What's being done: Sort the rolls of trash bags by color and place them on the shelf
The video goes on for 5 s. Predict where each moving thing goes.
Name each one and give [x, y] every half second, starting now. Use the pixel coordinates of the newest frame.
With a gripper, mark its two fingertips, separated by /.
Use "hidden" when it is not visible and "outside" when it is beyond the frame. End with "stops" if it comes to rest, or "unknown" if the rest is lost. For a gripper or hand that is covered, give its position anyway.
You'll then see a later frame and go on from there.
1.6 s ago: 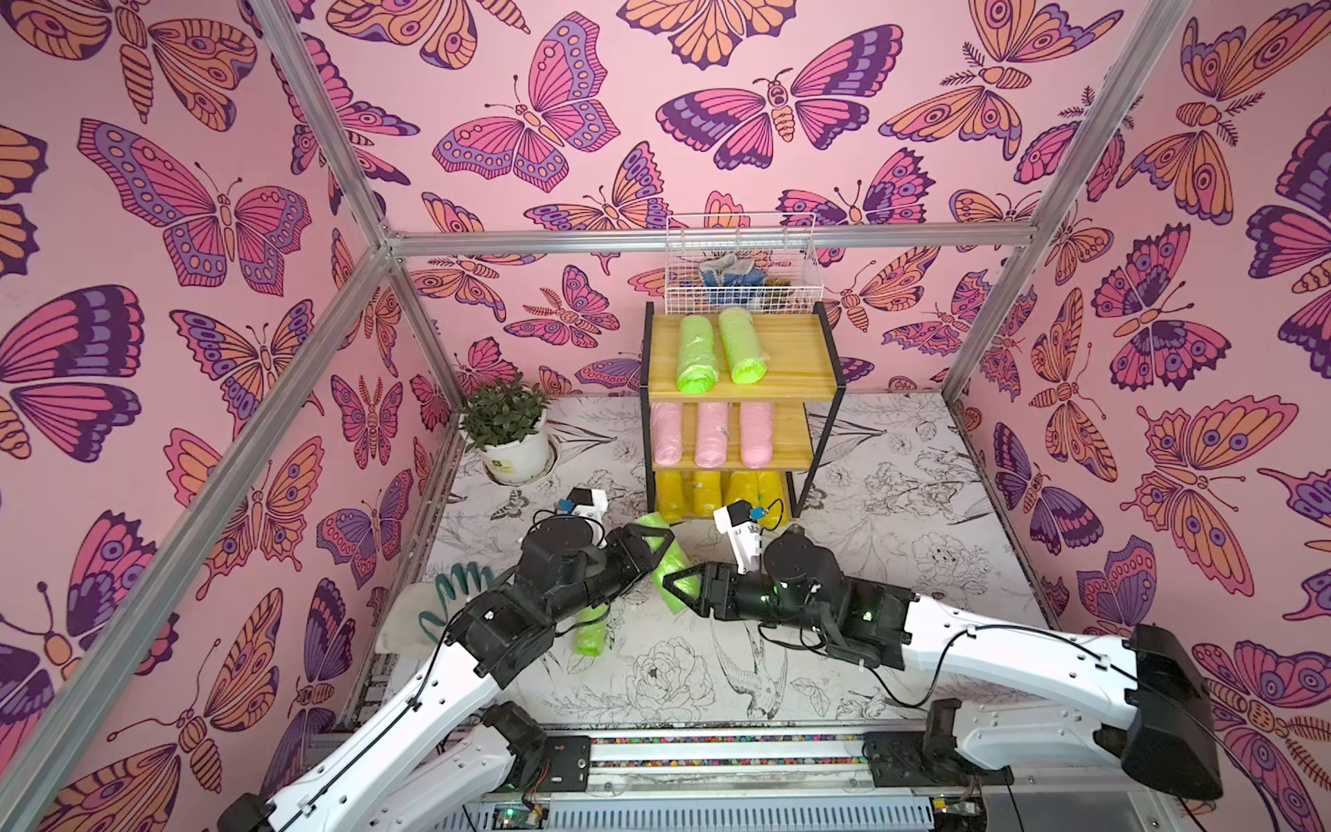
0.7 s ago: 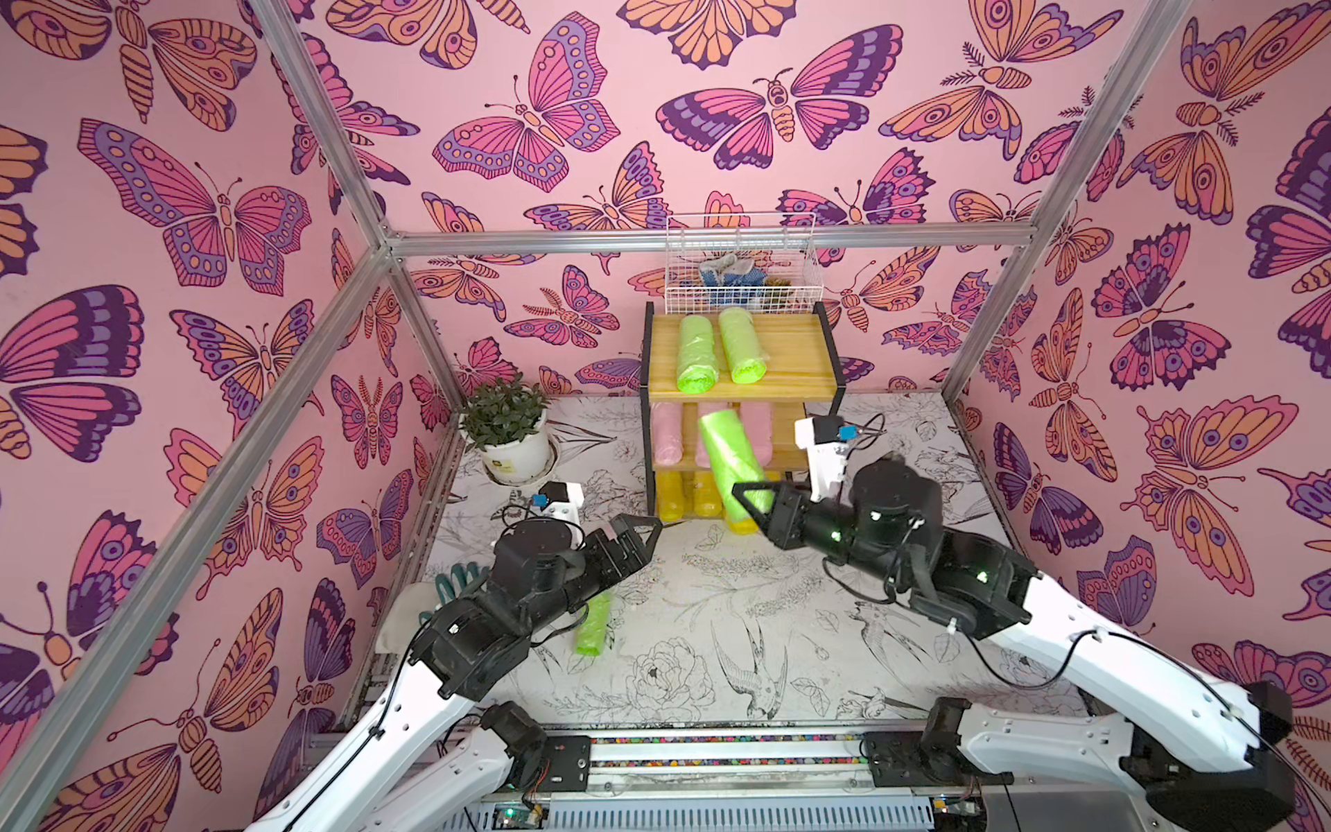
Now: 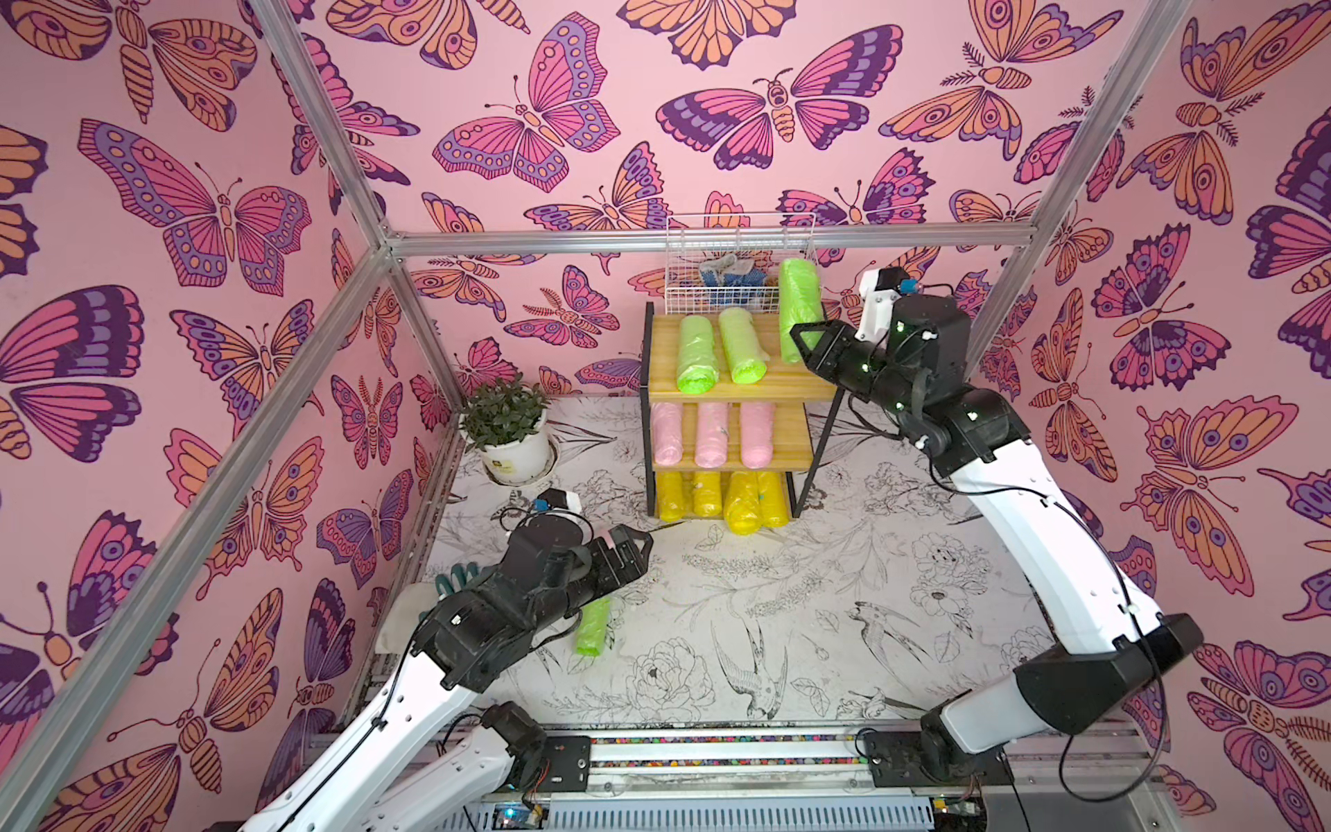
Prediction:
green trash bag roll: [801, 310] [792, 324] [784, 338] [778, 347] stops
green trash bag roll: [593, 620] [593, 620] [593, 620] [593, 620] [593, 620] [593, 620] [596, 620] [607, 614] [621, 595] [639, 562] [650, 539]
robot's left gripper: [604, 563]/[650, 539] [600, 573]/[650, 551] [594, 573]/[646, 553] [589, 579]/[639, 556] [588, 589]/[638, 575] [579, 594]/[631, 584] [583, 598]/[626, 592] [595, 603]/[616, 600] [617, 567]/[636, 558] [634, 542]/[643, 527] [642, 520]/[644, 504]
robot's right gripper: [794, 329]/[803, 335] [776, 351]/[786, 357] [772, 346]/[797, 360] [775, 329]/[806, 346] [840, 377]/[870, 389] [858, 508]/[887, 520] [854, 543]/[880, 557] [855, 548]/[879, 562] [854, 536]/[889, 554] [788, 521]/[817, 539] [691, 540]/[721, 553]

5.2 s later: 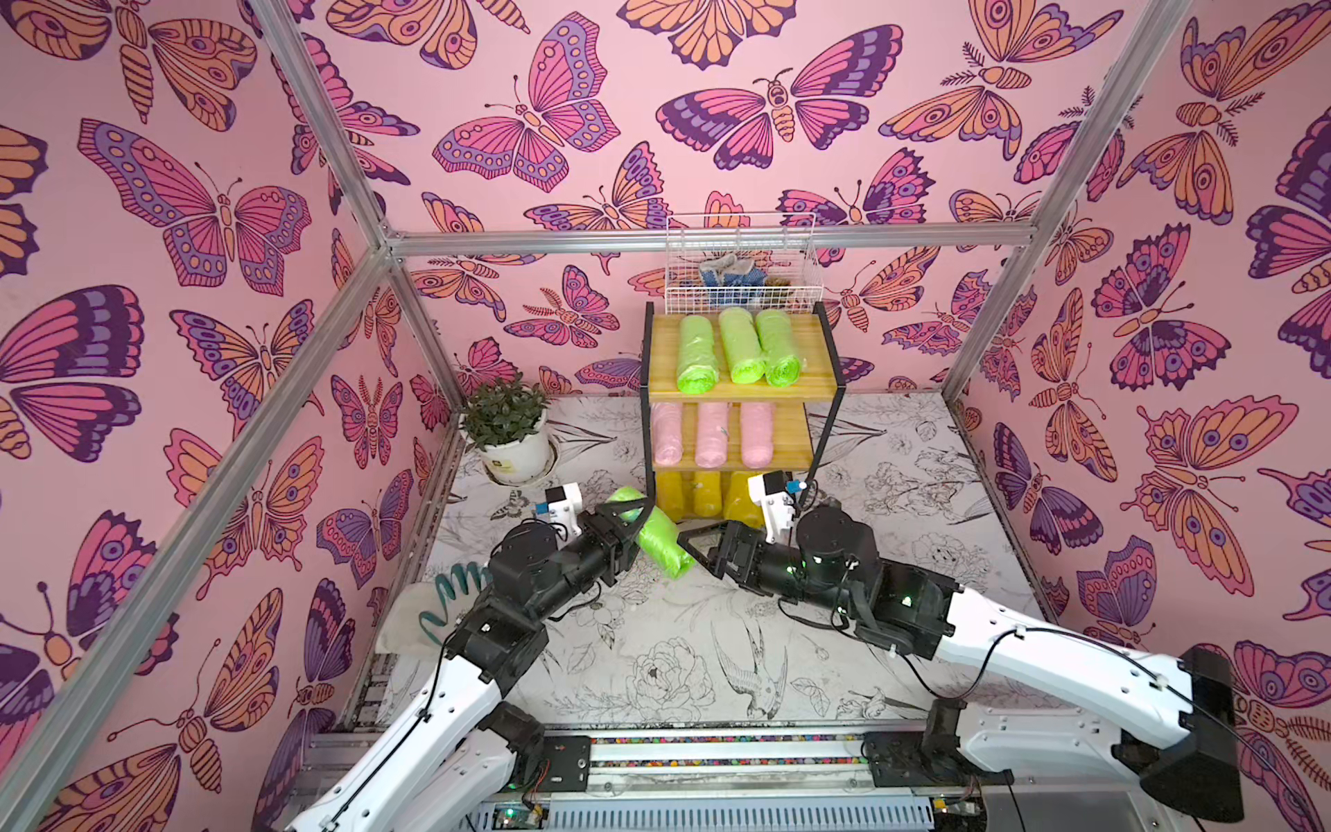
green trash bag roll: [653, 532] [657, 527] [661, 525] [665, 524] [713, 499] [804, 391] [835, 330] [821, 326] [813, 333] [805, 349] [810, 351]
robot's left gripper: [650, 519]/[651, 503] [654, 513]/[655, 497] [656, 511]/[657, 496] [660, 510]/[660, 494] [677, 517]/[687, 483] [649, 524]/[671, 496] [643, 538]/[668, 511] [637, 550]/[665, 524] [637, 550]/[668, 525] [635, 553]/[669, 529] [599, 538]/[642, 523]
robot's right gripper: [680, 538]/[709, 552] [668, 535]/[692, 551] [663, 538]/[680, 550] [668, 540]/[679, 546] [714, 530]/[727, 532] [803, 433]/[818, 434] [821, 347]/[839, 352] [812, 333]/[832, 335] [814, 346]/[833, 347] [787, 353]/[826, 356] [801, 337]/[852, 342]

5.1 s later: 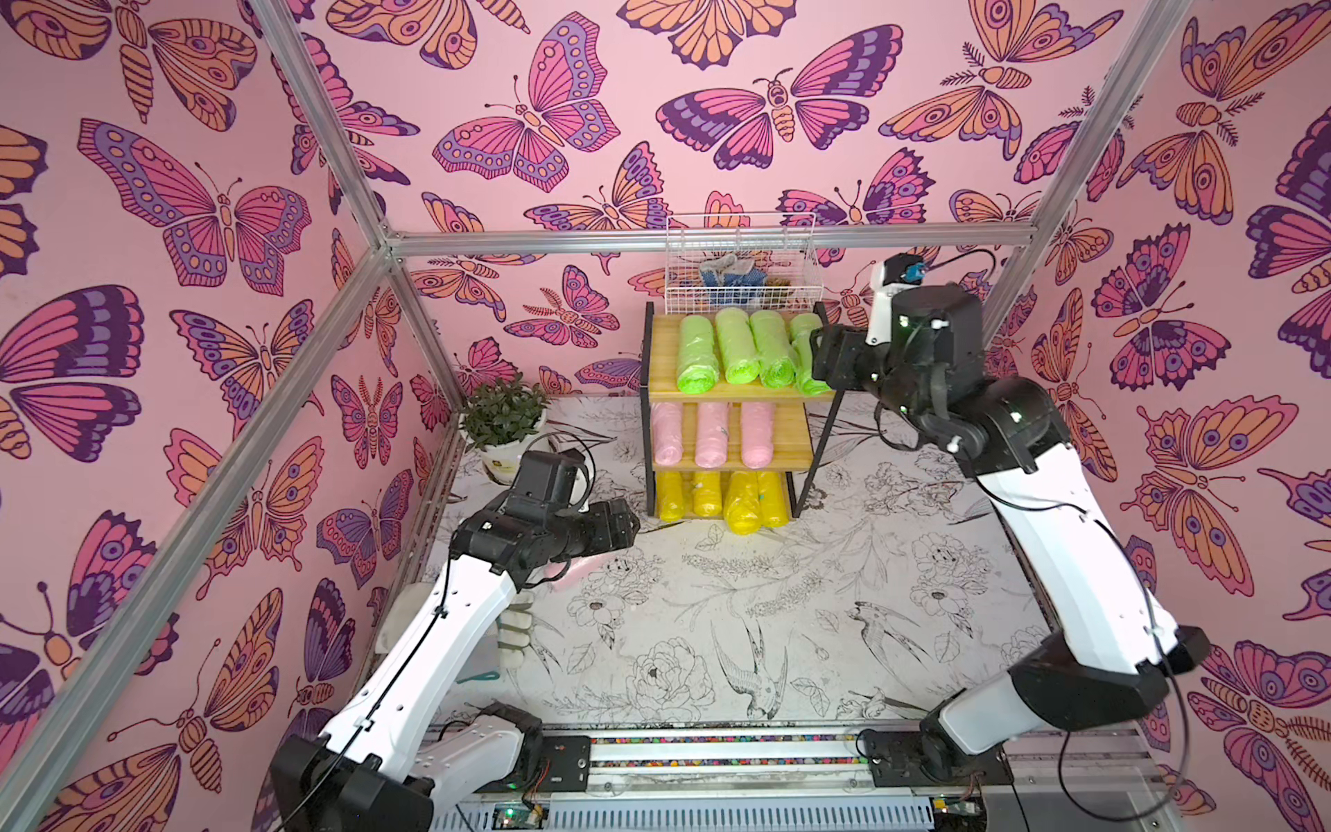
pink trash bag roll: [578, 564] [578, 564] [578, 564] [578, 564] [578, 563] [587, 557] [633, 540] [677, 531] [701, 521] [710, 516] [719, 515]
robot's left gripper: [594, 535]/[639, 525] [572, 531]/[616, 543] [575, 541]/[612, 555] [574, 547]/[613, 562] [574, 551]/[602, 558] [587, 553]/[600, 553] [631, 528]/[640, 522] [678, 527]/[684, 520] [697, 514]/[702, 506] [709, 508]/[713, 500] [711, 507]/[715, 498]
robot's right gripper: [812, 335]/[864, 340] [858, 419]/[906, 420] [880, 486]/[928, 489] [877, 495]/[924, 500] [875, 508]/[920, 514] [882, 516]/[928, 524] [848, 519]/[897, 533] [771, 536]/[796, 556] [726, 545]/[748, 562] [722, 537]/[737, 553] [727, 539]/[732, 545]

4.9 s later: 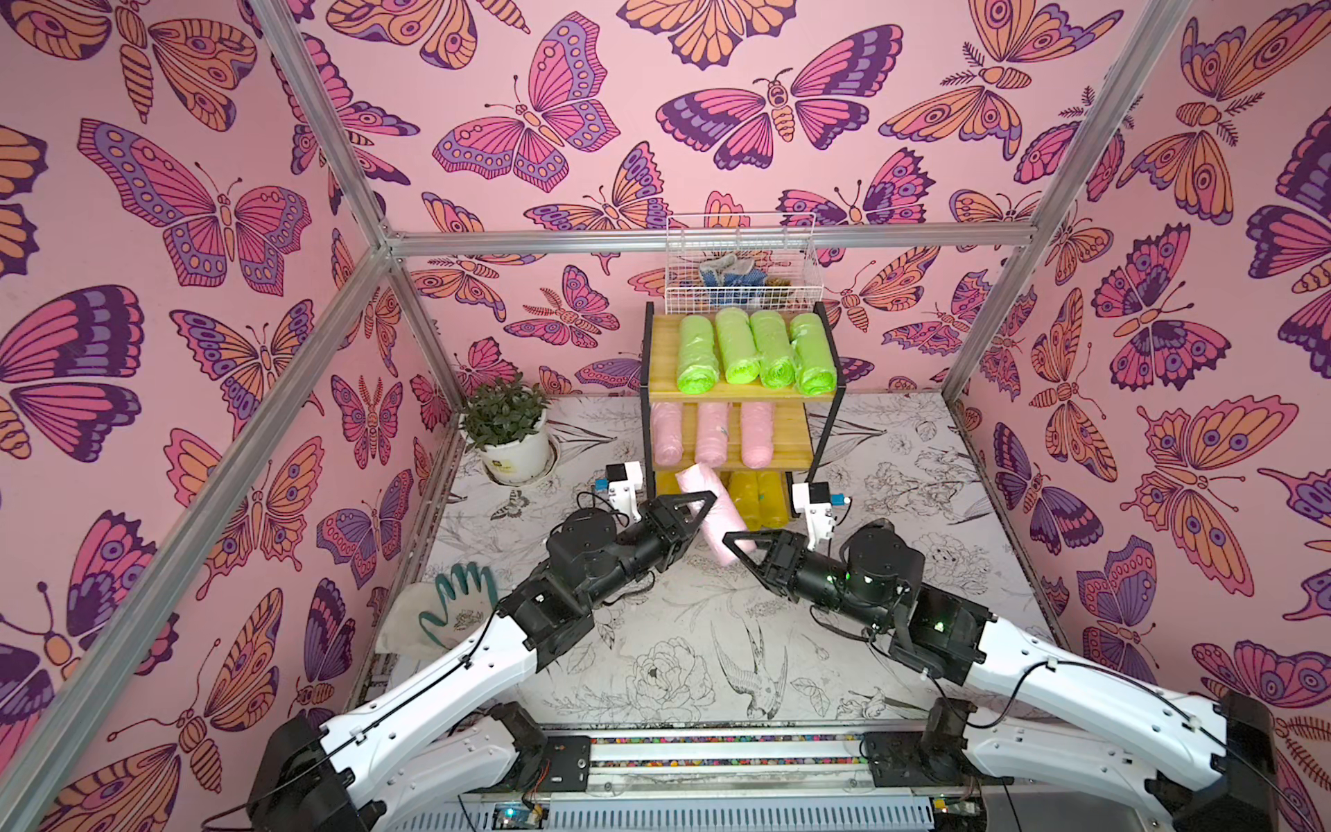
pink trash bag roll: [713, 514] [742, 517] [789, 497] [799, 453] [792, 438] [785, 435] [797, 435] stops
robot's left gripper: [710, 507]/[714, 498] [704, 527]/[722, 497] [664, 540]/[693, 519] [642, 548]/[677, 534] [633, 549]/[674, 542] [624, 551]/[668, 548] [618, 550]/[664, 548] [616, 550]/[662, 548] [612, 551]/[660, 549] [591, 534]/[646, 539] [536, 510]/[596, 506]
robot's right gripper: [726, 539]/[731, 545] [757, 547]/[764, 555] [800, 526]/[810, 534] [795, 470]/[808, 479] [784, 449]/[799, 457] [773, 448]/[788, 456] [790, 439]/[805, 448] [788, 441]/[808, 454] [782, 434]/[814, 455] [822, 449]/[862, 465] [873, 472]/[937, 483]

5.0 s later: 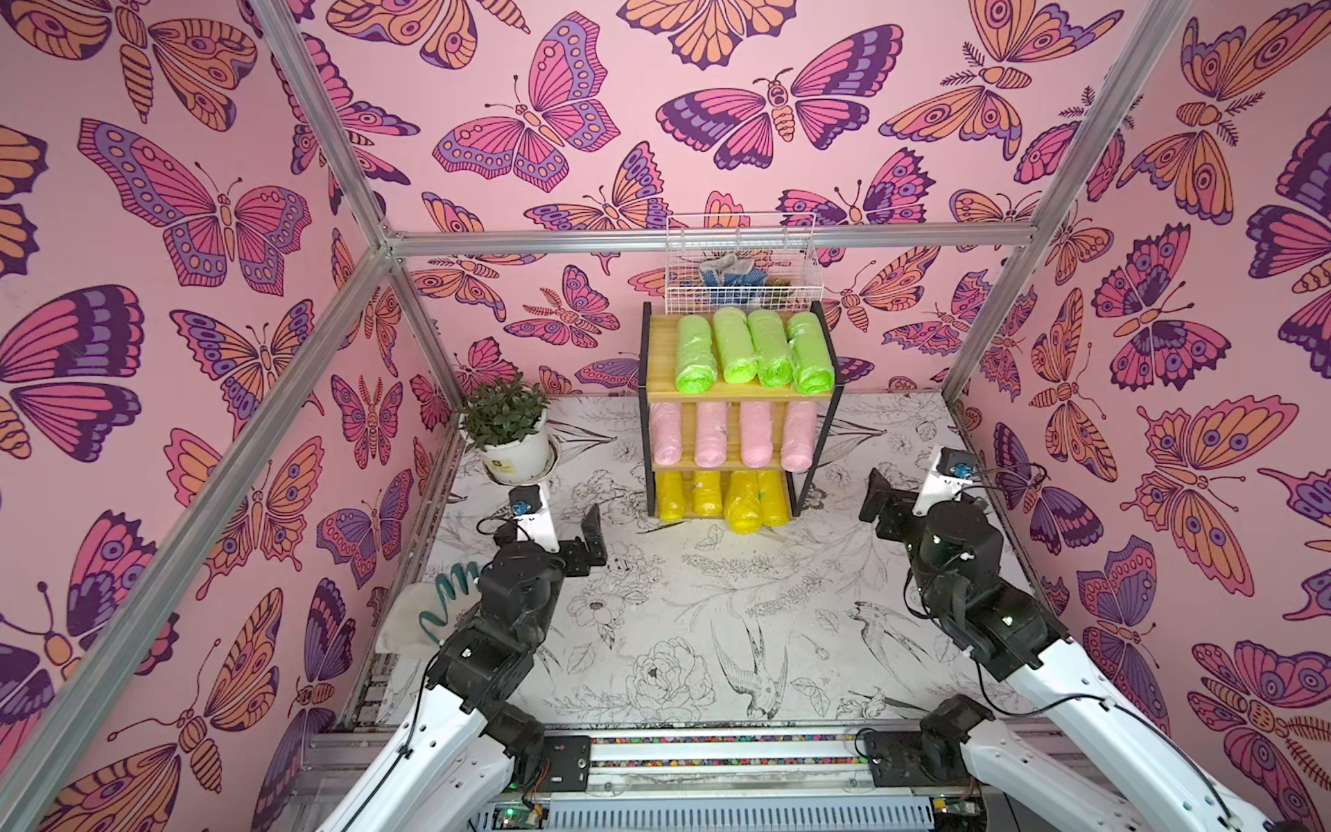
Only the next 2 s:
robot's left gripper: [536, 510]/[595, 506] [487, 531]/[543, 518] [490, 530]/[542, 515] [498, 530]/[548, 517] [514, 514]/[563, 508]
robot's right gripper: [873, 472]/[937, 483] [885, 498]/[946, 508] [873, 515]/[928, 521] stops

